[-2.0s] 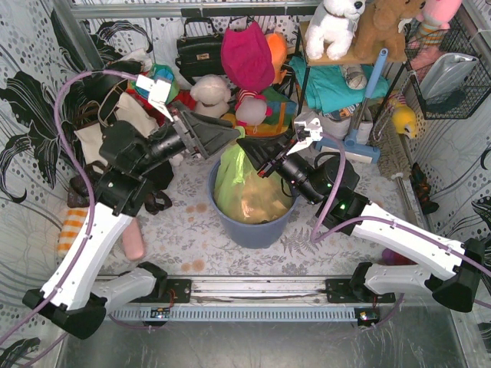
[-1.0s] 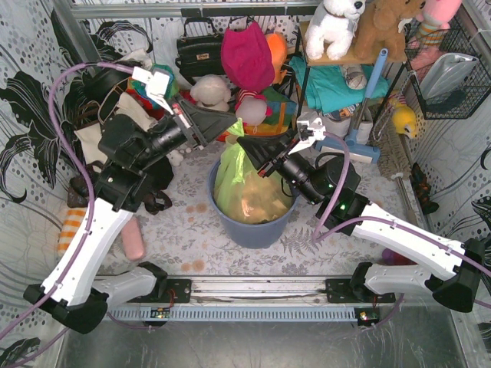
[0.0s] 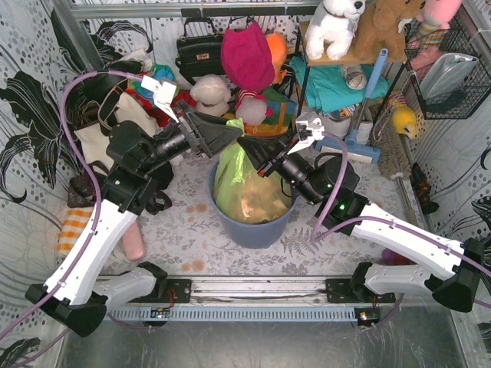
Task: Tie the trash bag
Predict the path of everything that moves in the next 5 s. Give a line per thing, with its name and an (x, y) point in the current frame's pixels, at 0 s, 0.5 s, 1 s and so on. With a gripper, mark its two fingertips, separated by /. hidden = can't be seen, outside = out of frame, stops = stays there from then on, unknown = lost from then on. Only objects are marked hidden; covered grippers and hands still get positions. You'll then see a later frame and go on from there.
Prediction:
robot's left gripper: (234, 121)/(242, 129) (240, 120)/(243, 123) (240, 119)/(240, 119) (241, 118)/(241, 118) (240, 118)/(240, 118) (240, 118)/(240, 118) (240, 118)/(240, 118) (240, 116)/(240, 116) (246, 119)/(246, 119) (247, 132)/(247, 132) (248, 135)/(248, 135)
robot's right gripper: (240, 137)/(240, 137) (238, 138)/(238, 138) (238, 138)/(238, 138) (245, 149)/(250, 146) (234, 172)/(239, 170) (241, 171)/(241, 171) (254, 171)/(254, 171) (252, 173)/(252, 173) (246, 205)/(246, 205) (250, 189)/(262, 165) (237, 170)/(248, 147)

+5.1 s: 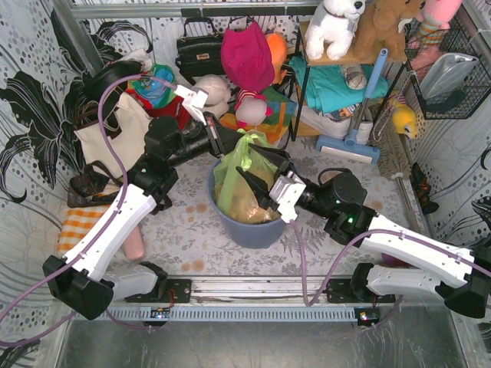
robot's left gripper: (248, 135)/(248, 135) (248, 135)/(248, 135) (249, 110)/(249, 110) (241, 127)/(241, 127) (239, 128)/(239, 128) (245, 140)/(245, 140) (245, 139)/(245, 139) (245, 139)/(245, 139) (246, 142)/(246, 142) stops
robot's right gripper: (237, 165)/(247, 146) (235, 156)/(235, 156) (247, 182)/(247, 182) (255, 241)/(255, 241) (264, 252)/(263, 247) (260, 220)/(261, 199) (251, 204)/(252, 185) (249, 204)/(259, 202) (241, 209)/(244, 210) (245, 207)/(245, 207) (228, 199)/(228, 199)

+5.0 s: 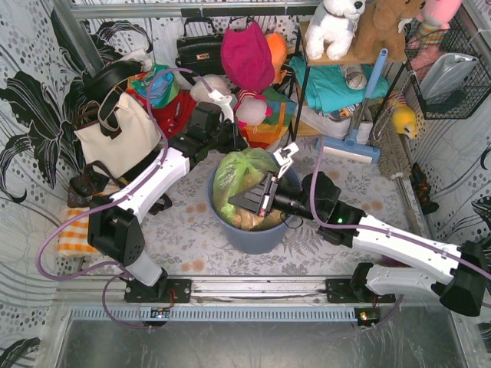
robot's left gripper: (247, 143)/(247, 143) (247, 144)/(247, 144) (247, 144)/(247, 144) (247, 144)/(247, 144) (247, 144)/(247, 144) (247, 144)/(247, 144) (249, 111)/(249, 111) (250, 137)/(250, 137) (245, 102)/(245, 102) (246, 132)/(246, 132) (246, 131)/(246, 131)
robot's right gripper: (228, 199)/(228, 199) (217, 201)/(217, 201) (227, 188)/(229, 184) (250, 212)/(249, 189) (243, 215)/(236, 195) (230, 206)/(230, 206) (241, 201)/(241, 201) (252, 237)/(252, 237) (258, 243)/(258, 243) (255, 226)/(256, 208) (253, 208)/(258, 205)

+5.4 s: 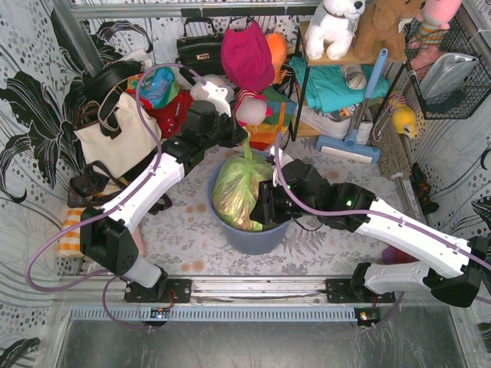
green trash bag: (251, 191) (251, 191) (250, 192) (245, 192) (239, 185) (232, 194) (241, 201) (240, 200) (238, 201) (236, 195) (233, 192)
blue trash bin: (254, 202) (254, 202) (254, 202) (254, 202) (246, 195) (234, 201) (243, 207) (243, 207) (239, 206) (237, 205) (234, 205)
robot's left gripper: (246, 131)/(246, 131) (246, 130)/(246, 130) (246, 130)/(246, 130) (249, 131)/(249, 131) (254, 113)/(254, 113) (253, 134)/(253, 134) (244, 124)/(244, 124) (246, 128)/(246, 128) (247, 142)/(247, 142) (244, 113)/(244, 113) (255, 89)/(255, 89)
robot's right gripper: (251, 216)/(259, 213) (251, 212)/(251, 212) (244, 211)/(244, 211) (224, 235)/(224, 235) (226, 226)/(226, 226) (235, 256)/(235, 256) (230, 266)/(230, 266) (224, 260)/(224, 260) (225, 270)/(225, 270) (218, 239)/(218, 239) (227, 158)/(227, 158)

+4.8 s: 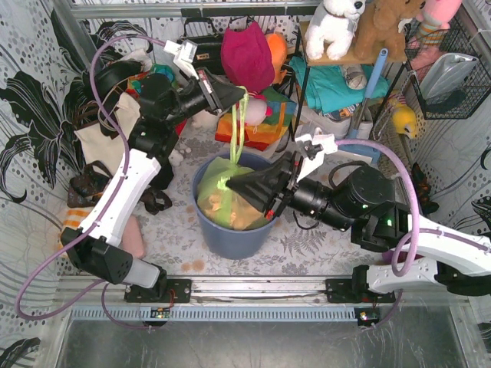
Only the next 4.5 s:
robot's left gripper: (244, 87)/(244, 87) (263, 93)/(263, 93) (234, 97)/(247, 103) (202, 114)/(227, 128) (154, 131)/(185, 130) (139, 179)/(164, 167) (147, 186)/(170, 177) (157, 174)/(182, 170) stops
robot's right gripper: (227, 181)/(227, 181) (231, 137)/(231, 136) (273, 138)/(287, 130) (316, 133)/(344, 126) (324, 123)/(356, 120) (357, 179)/(383, 186) (349, 177)/(375, 181) (341, 179)/(366, 180) stops

